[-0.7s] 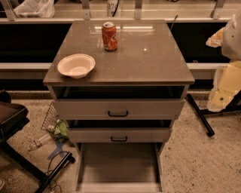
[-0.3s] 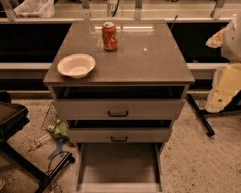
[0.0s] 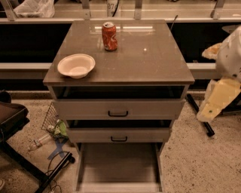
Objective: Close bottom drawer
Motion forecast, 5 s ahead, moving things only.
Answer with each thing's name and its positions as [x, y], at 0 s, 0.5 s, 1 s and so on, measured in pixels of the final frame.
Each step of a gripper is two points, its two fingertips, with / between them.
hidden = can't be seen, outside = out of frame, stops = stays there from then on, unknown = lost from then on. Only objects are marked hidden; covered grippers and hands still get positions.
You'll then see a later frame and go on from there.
robot gripper with tan fingers: [203, 55]/[200, 119] [188, 92]/[185, 153] [182, 109]/[176, 167] [179, 115]/[169, 169] [176, 121]/[163, 172] [175, 129]/[162, 177] [175, 148]/[166, 183] [174, 170]/[167, 188] [173, 191]/[168, 191] outside outside

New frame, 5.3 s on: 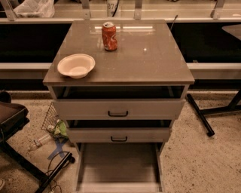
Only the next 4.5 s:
grey drawer with black handle: [119, 169] [119, 168] [119, 167] [119, 165] [119, 162] [119, 158] [119, 155] [119, 154] [119, 152] [119, 150]
robot gripper with tan fingers: outside outside outside [144, 191]/[144, 191] [140, 186]/[140, 189] [135, 178]/[135, 181] [131, 168]/[131, 171] [130, 167]/[130, 170] [128, 163]/[128, 166] [128, 163]/[128, 167]

